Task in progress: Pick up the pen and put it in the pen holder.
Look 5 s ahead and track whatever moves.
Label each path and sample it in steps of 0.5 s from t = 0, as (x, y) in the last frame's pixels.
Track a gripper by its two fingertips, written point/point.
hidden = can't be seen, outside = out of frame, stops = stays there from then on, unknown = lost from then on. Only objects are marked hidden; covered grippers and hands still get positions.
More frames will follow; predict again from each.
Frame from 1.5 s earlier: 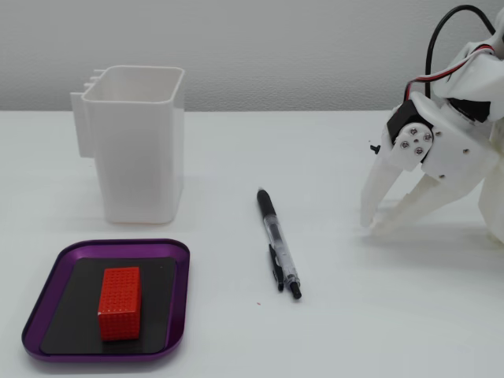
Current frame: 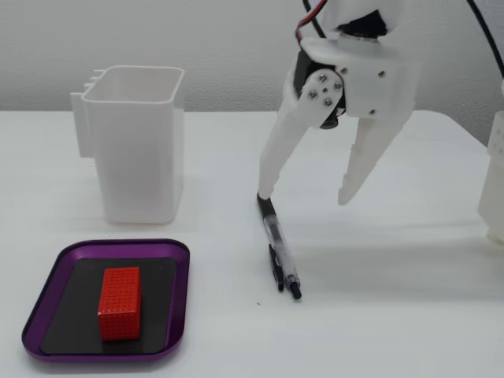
black and clear pen: (277, 243) (281, 243) (304, 243) (323, 209) (289, 48) hidden (91, 44) (94, 46) (103, 75) (113, 111) (121, 142)
white robot gripper: (264, 197)/(342, 203) (249, 224)/(316, 232) (289, 240)/(322, 244) (307, 206)/(328, 212) (282, 46)/(296, 56) outside (92, 37)/(105, 58) (95, 40)/(108, 61) (93, 39)/(110, 63) (90, 36)/(111, 64) (91, 35)/(115, 67)

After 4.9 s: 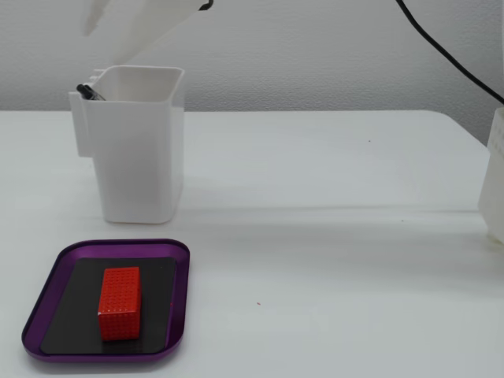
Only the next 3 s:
white robot gripper: (87, 34)/(113, 65) outside outside outside (331, 225)/(367, 248) (348, 233)/(368, 249) (358, 238)/(368, 249)

